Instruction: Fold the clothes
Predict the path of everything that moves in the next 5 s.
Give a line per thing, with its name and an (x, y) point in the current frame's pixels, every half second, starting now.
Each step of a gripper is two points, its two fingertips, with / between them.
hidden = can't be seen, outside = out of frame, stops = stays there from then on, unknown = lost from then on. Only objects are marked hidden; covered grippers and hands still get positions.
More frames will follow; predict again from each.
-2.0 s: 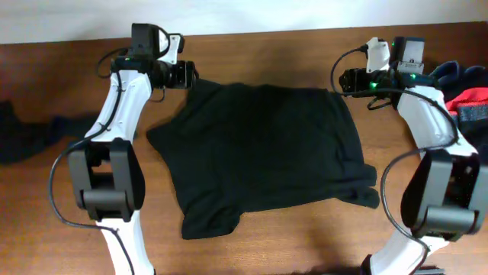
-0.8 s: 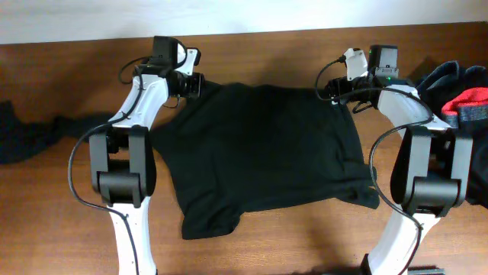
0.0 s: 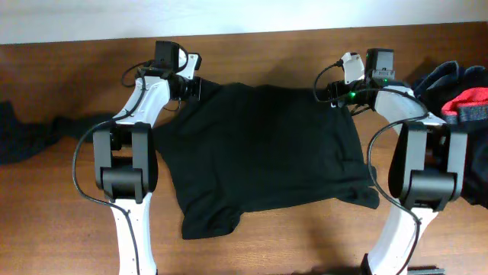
black t-shirt: (258, 150) (258, 150) (258, 150) (258, 150) (258, 150) (258, 150) (258, 150) (258, 150) (258, 150) (268, 141) (263, 129)
robot's left gripper: (198, 92)/(204, 92) (198, 93)/(204, 93) (198, 93)/(204, 93) (198, 93)/(204, 93) (198, 94)/(204, 94) (198, 94)/(204, 94) (198, 95)/(204, 95) (198, 95)/(204, 95) (197, 96)/(197, 96) (191, 89)/(191, 89) (184, 58)/(184, 58)
robot's right gripper: (325, 93)/(344, 89) (331, 91)/(349, 89) (332, 89)/(350, 90) (331, 90)/(349, 90) (331, 89)/(347, 91) (331, 89)/(346, 93) (331, 92)/(345, 96) (334, 93)/(341, 95) (339, 89)/(339, 89) (351, 64)/(351, 64) (351, 67)/(351, 67)

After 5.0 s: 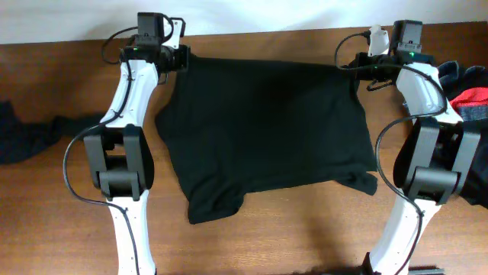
robot's left gripper: (184, 58)/(184, 58) (164, 47)/(185, 49) (151, 61)/(184, 63) (151, 90)/(187, 92) (163, 106)/(203, 108) (157, 119)/(202, 113) (170, 160)/(206, 149) (172, 170)/(204, 165) (172, 194)/(201, 193) (175, 199)/(198, 189) (190, 200)/(200, 184)
robot's right gripper: (351, 67)/(351, 67) (348, 66)/(361, 68) (343, 73)/(372, 77) (343, 92)/(373, 101) (345, 107)/(382, 116) (358, 121)/(396, 139) (346, 140)/(380, 158) (341, 158)/(373, 177) (342, 170)/(375, 186) (348, 167)/(370, 193) (350, 167)/(362, 198)

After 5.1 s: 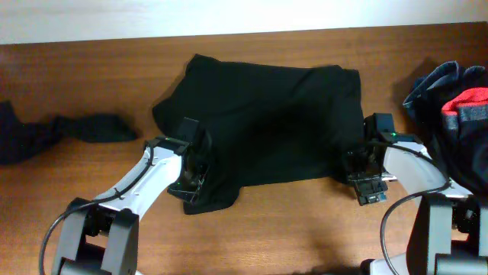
black t-shirt: (259, 128) (259, 128) (259, 128) (259, 128) (259, 128) (259, 128) (259, 128) (259, 126) (256, 130) (253, 136) (250, 141)
robot's left gripper: (192, 199)/(201, 184) (178, 203)/(191, 176) (181, 195)/(192, 170) (192, 203)/(200, 182) (194, 204)/(200, 185) (193, 204)/(200, 184) (197, 192)/(197, 192) (195, 181)/(195, 181) (179, 178)/(179, 178) (167, 179)/(167, 179) (153, 184)/(153, 184)
robot's right gripper: (349, 169)/(361, 200) (348, 167)/(359, 200) (348, 166)/(359, 198) (348, 166)/(359, 198) (351, 170)/(360, 192) (354, 171)/(359, 183) (354, 171)/(354, 171) (345, 171)/(345, 171) (355, 165)/(355, 165) (369, 179)/(369, 179) (369, 185)/(369, 185)

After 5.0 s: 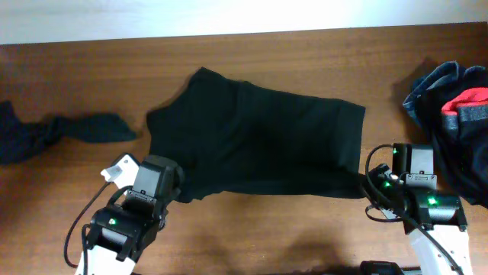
robot's left gripper: (153, 184)/(153, 184) (154, 191)/(154, 191) (163, 180)/(163, 180) (176, 161)/(176, 161) (173, 151)/(173, 151) (175, 148)/(175, 148) (170, 150)/(182, 138) (160, 142)/(192, 124) (166, 105)/(206, 104) (154, 55)/(195, 58) (174, 50)/(208, 56)
robot's right gripper: (369, 185)/(369, 185) (373, 192)/(373, 192) (369, 177)/(369, 177) (359, 172)/(359, 172) (358, 166)/(358, 167) (361, 167)/(361, 167) (356, 155)/(371, 172) (351, 146)/(375, 167) (345, 126)/(380, 138) (344, 88)/(380, 96) (326, 95)/(358, 101)

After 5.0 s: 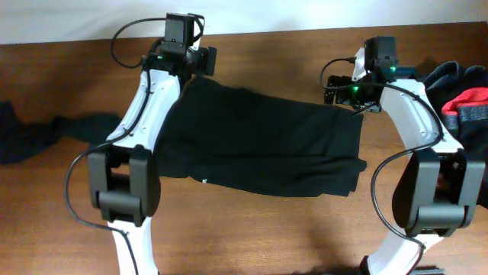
robot's left gripper: (174, 50)/(208, 56) (183, 68)/(212, 75) (188, 73)/(210, 79) (199, 87)/(201, 87) (198, 87)/(198, 87) (197, 87)/(197, 87) (197, 87)/(197, 87) (197, 87)/(197, 87) (189, 74)/(189, 74) (178, 98)/(178, 98) (165, 115)/(165, 115)
robot's right gripper: (326, 95)/(358, 101) (331, 98)/(363, 104) (329, 103)/(360, 109) (329, 103)/(359, 108) (330, 104)/(360, 110) (330, 111)/(356, 116) (332, 112)/(352, 116) (342, 114)/(342, 114) (345, 105)/(345, 105) (346, 118)/(346, 118) (346, 129)/(346, 129)

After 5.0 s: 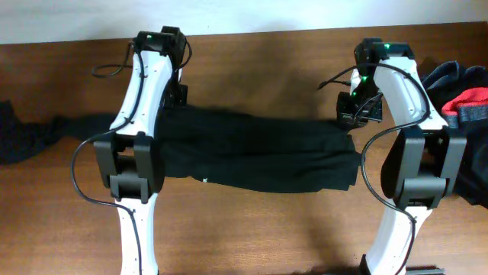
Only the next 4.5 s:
black t-shirt: (251, 148) (252, 150) (252, 150) (252, 149) (252, 149) (252, 149) (252, 149) (252, 149) (251, 149) (264, 147)
robot's left gripper: (165, 115)/(165, 115) (177, 122)/(177, 122) (177, 131)/(177, 131) (160, 127)/(195, 134) (158, 103)/(195, 107) (163, 73)/(202, 73) (166, 63)/(204, 63) stops
robot's right gripper: (346, 129)/(346, 129) (347, 134)/(347, 134) (347, 143)/(347, 143) (333, 139)/(361, 143) (331, 127)/(357, 137) (354, 129)/(377, 144) (347, 136)/(368, 152) (343, 149)/(363, 163) (327, 144)/(335, 147) (346, 145)/(346, 145)

